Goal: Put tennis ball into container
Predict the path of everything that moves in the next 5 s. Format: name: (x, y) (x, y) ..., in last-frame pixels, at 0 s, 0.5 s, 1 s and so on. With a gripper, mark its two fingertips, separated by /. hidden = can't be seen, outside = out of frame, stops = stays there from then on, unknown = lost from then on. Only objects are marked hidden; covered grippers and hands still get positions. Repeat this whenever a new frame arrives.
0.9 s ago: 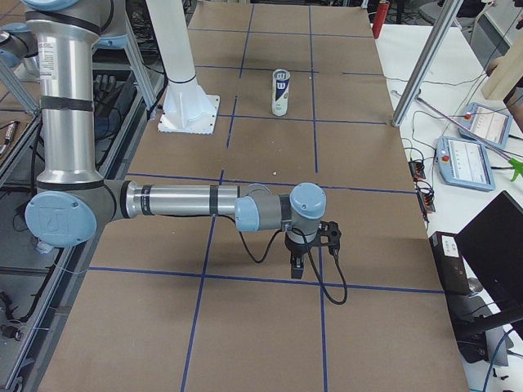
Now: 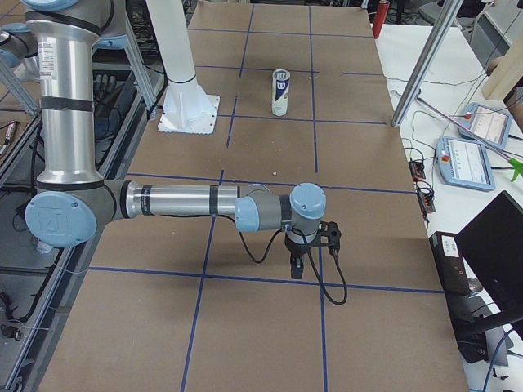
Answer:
yellow tennis ball: hidden hidden hidden hidden hidden hidden hidden hidden hidden (287, 61) (291, 35)
left gripper: outside (307, 7)/(307, 3) (302, 24)/(302, 20) (297, 43)/(297, 38) (288, 64)/(288, 58) (283, 73)/(283, 67) (280, 80)/(280, 74) (280, 81)/(280, 76) (280, 83)/(280, 78) (286, 67)/(286, 63) (292, 38)/(291, 33)

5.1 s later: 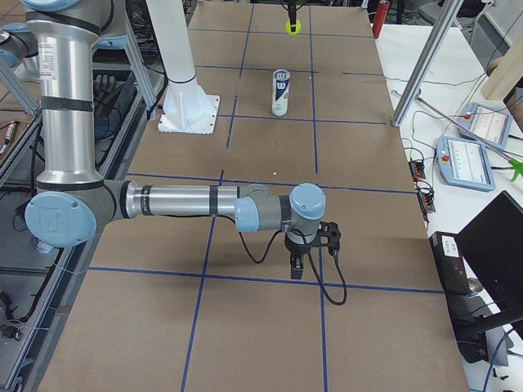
yellow tennis ball: (293, 27) (289, 40) (285, 52) (282, 65) (282, 71) (281, 78) stops
left gripper: (293, 30)/(293, 25) (290, 43)/(290, 38) (287, 56)/(287, 51) (284, 69)/(284, 63) (284, 70)/(284, 63) (285, 71)/(285, 64) (298, 55)/(298, 48) (314, 36)/(314, 30) (322, 25)/(322, 20) outside outside

